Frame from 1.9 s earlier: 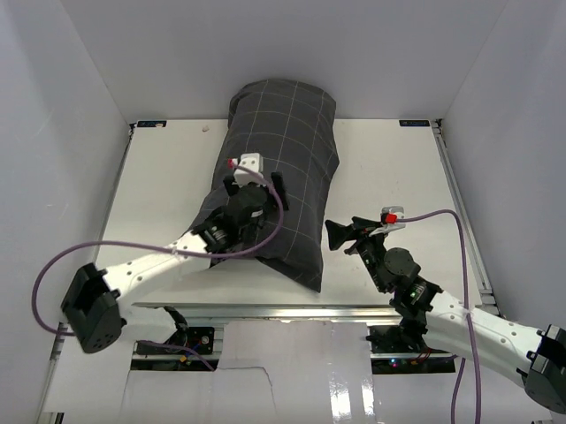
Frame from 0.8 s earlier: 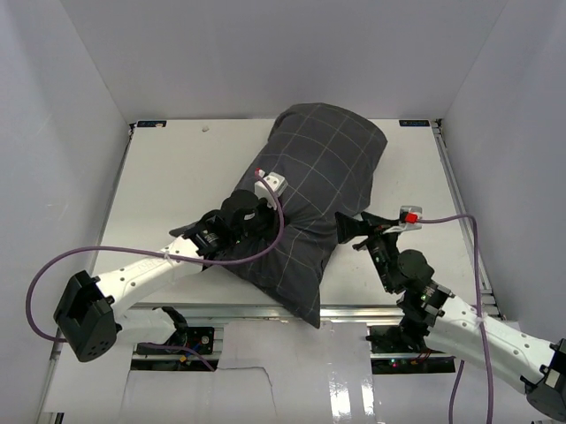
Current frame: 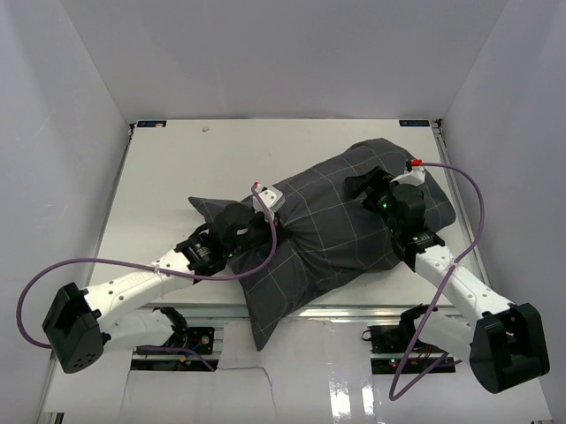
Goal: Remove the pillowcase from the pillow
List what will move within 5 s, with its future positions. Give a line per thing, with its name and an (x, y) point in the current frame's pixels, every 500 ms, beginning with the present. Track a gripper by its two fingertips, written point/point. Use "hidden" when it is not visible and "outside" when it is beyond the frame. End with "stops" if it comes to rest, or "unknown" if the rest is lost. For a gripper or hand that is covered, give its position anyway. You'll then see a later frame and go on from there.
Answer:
dark grey checked pillowcase: (323, 225) (317, 211) (310, 208) (306, 207) (276, 200) (249, 196) (249, 196) (249, 196) (248, 194) stops
robot's left gripper: (290, 232)/(290, 232) (255, 187)/(261, 188) (269, 160)/(297, 164) (315, 205)/(330, 208) (262, 186)/(262, 186) (256, 187)/(279, 188) (328, 205)/(351, 215) (342, 221)/(344, 222) (343, 206)/(343, 206) stops
robot's right gripper: (346, 179)/(365, 189) (336, 191)/(352, 196) (363, 195)/(385, 196) (363, 217)/(386, 216) (352, 221)/(374, 218) (351, 226)/(373, 230) (372, 221)/(393, 226) (374, 222)/(395, 228) (366, 225)/(386, 231) (352, 231)/(370, 237) (346, 223)/(361, 230)

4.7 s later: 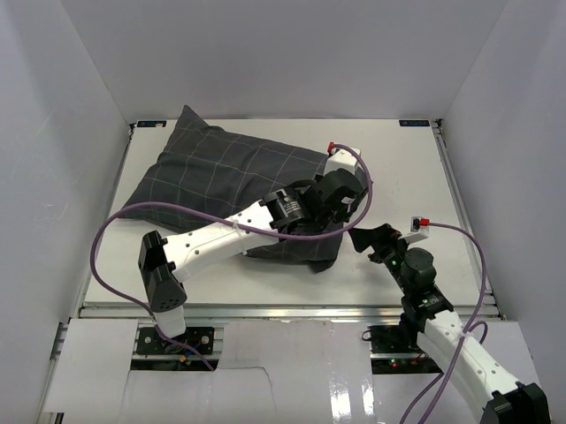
dark grey checked pillowcase: (247, 192) (247, 192) (247, 192) (247, 192) (246, 192) (251, 194) (259, 195) (257, 194) (253, 189) stops
white pillow: hidden hidden hidden hidden hidden (264, 199) (273, 201) (273, 198) (270, 191) (271, 188) (270, 193)
robot's left gripper: (343, 203)/(343, 203) (345, 203)/(345, 203) (347, 203)/(347, 203) (346, 203)/(346, 203) (338, 204)/(338, 204) (289, 195)/(289, 195) (272, 190)/(272, 190) (276, 209)/(299, 214) (302, 244)/(313, 248) (270, 240)/(270, 240) (236, 238)/(258, 236)
robot's right gripper: (349, 229)/(366, 236) (344, 221)/(357, 228) (331, 226)/(344, 232) (330, 221)/(344, 227) (328, 222)/(329, 222) (339, 217)/(340, 217) (347, 224)/(347, 224) (345, 218)/(345, 218) (340, 199)/(340, 199) (343, 195)/(344, 195) (342, 210)/(343, 210)

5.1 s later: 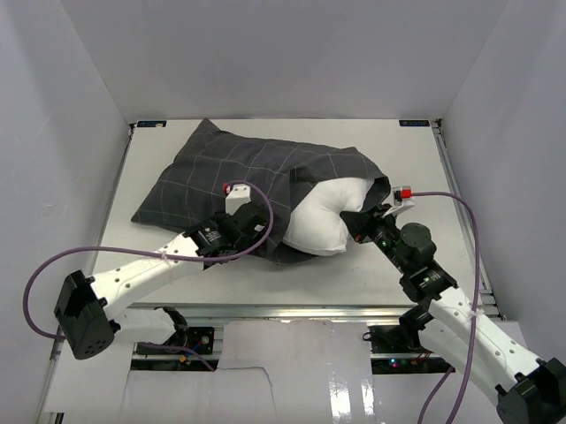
dark grey checked pillowcase: (249, 188) (241, 199) (242, 201) (245, 200) (245, 200) (242, 203) (232, 211) (227, 218) (225, 226) (222, 227) (217, 226)
white pillow: (270, 194) (258, 209) (259, 212) (262, 210) (262, 210) (263, 211) (258, 216) (255, 224) (253, 233) stops
robot's left gripper: (238, 238)/(261, 237) (290, 151)/(319, 159) (331, 185)/(332, 186) (330, 165)/(330, 165) (335, 163)/(335, 163) (313, 148)/(313, 148) (298, 153)/(298, 153) (292, 170)/(311, 170) (326, 180)/(342, 186) (331, 186)/(331, 186) (308, 174)/(308, 174)
robot's right gripper: (340, 212)/(341, 212) (316, 233)/(316, 232) (316, 239)/(316, 238) (320, 232)/(320, 231) (319, 235)/(320, 234) (323, 235)/(324, 234) (325, 237)/(326, 236) (320, 244)/(321, 244) (313, 262)/(313, 261) stops

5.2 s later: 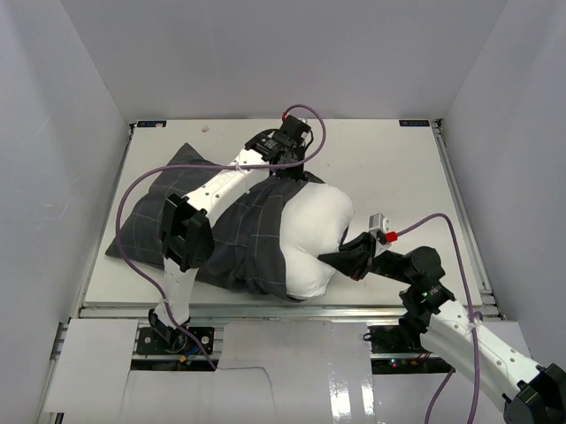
dark grey checked pillowcase: (216, 225) (204, 238) (200, 237) (215, 229) (234, 225) (245, 212) (257, 207) (244, 203) (248, 200) (259, 199) (255, 197)
white pillow: (253, 231) (244, 236) (240, 231) (253, 219) (271, 210) (282, 200) (306, 194) (307, 191) (314, 189) (324, 187) (322, 188)
robot's left gripper: (297, 178)/(297, 178) (287, 174)/(307, 176) (302, 167)/(324, 174) (251, 191)/(276, 196) (229, 224)/(254, 227) (244, 218)/(244, 218) (218, 204)/(218, 204) (204, 193)/(204, 193) (180, 196)/(203, 187) (188, 228)/(207, 219) (187, 211)/(187, 211)
robot's right gripper: (318, 255)/(318, 254) (320, 239)/(320, 238) (314, 231)/(314, 230) (328, 196)/(329, 196) (344, 188)/(345, 188) (356, 184)/(357, 184) (389, 183)/(390, 183) (390, 186)/(391, 186) (394, 180)/(395, 180) (400, 177)/(400, 177) (401, 178)/(401, 178)

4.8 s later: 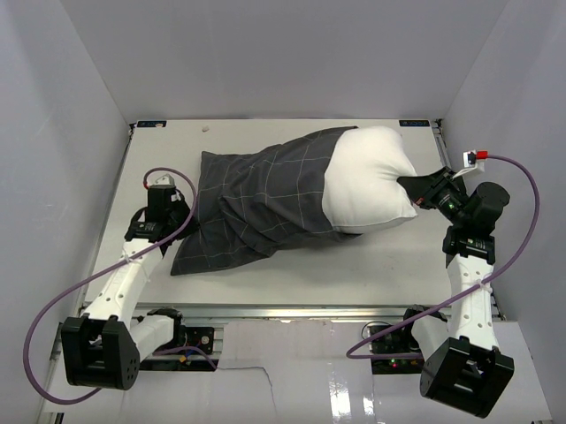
dark grey checked pillowcase: (260, 199) (249, 194) (266, 204) (273, 208) (272, 208) (262, 202) (250, 202) (253, 203) (238, 202) (240, 212) (240, 214)
white pillow: (324, 187) (319, 189) (335, 193) (341, 194) (341, 194) (331, 194) (324, 196) (321, 196) (299, 204) (298, 216) (298, 219)
robot's left gripper: (198, 224)/(198, 224) (155, 180)/(155, 180) (100, 179)/(100, 179) (175, 209)/(190, 197) (213, 228)/(226, 222) (189, 200)/(189, 200) (167, 177)/(167, 177) (179, 185)/(179, 185) (166, 176)/(173, 173) (168, 162)/(191, 155) (236, 174)/(259, 173)
robot's right gripper: (400, 177)/(400, 177) (403, 180)/(403, 181) (419, 177)/(420, 177) (418, 178)/(418, 178) (417, 179)/(418, 179) (413, 181)/(414, 181) (408, 185)/(408, 185) (399, 183)/(399, 183) (379, 216)/(379, 216) (392, 189)/(414, 197) (340, 203)/(363, 199)

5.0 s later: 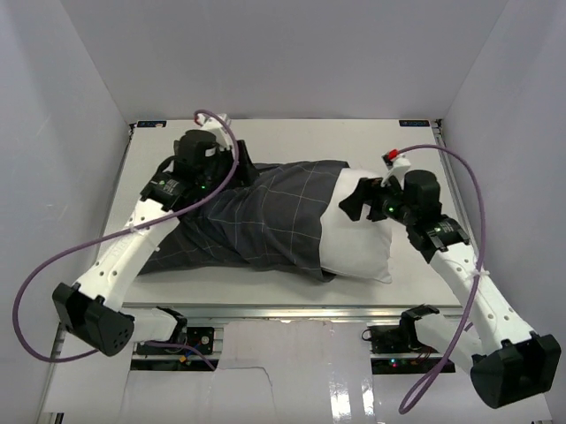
dark grey checked pillowcase: (240, 215) (255, 214) (260, 211) (253, 212) (272, 199) (275, 191) (275, 188) (267, 185) (244, 189) (223, 195) (208, 198)
white pillow: (298, 219) (302, 221) (308, 222) (311, 214) (334, 188) (334, 192) (331, 194) (321, 196) (307, 197) (299, 202) (290, 208)
robot's left gripper: (237, 174)/(259, 173) (287, 189)/(306, 191) (271, 168)/(271, 168) (240, 187)/(267, 184) (215, 205)/(242, 206) (276, 231)/(302, 235) (288, 227)/(307, 227) (279, 213)/(279, 213) (251, 211)/(251, 211) (238, 196)/(238, 196) (234, 194)/(234, 194)
robot's right gripper: (340, 203)/(363, 199) (342, 212)/(343, 212) (360, 213)/(360, 213) (361, 205)/(361, 205) (373, 165)/(373, 165) (382, 177)/(382, 177) (378, 180)/(378, 180) (383, 181)/(383, 181) (369, 180)/(369, 181) (357, 174)/(357, 174) (343, 183)/(344, 183)

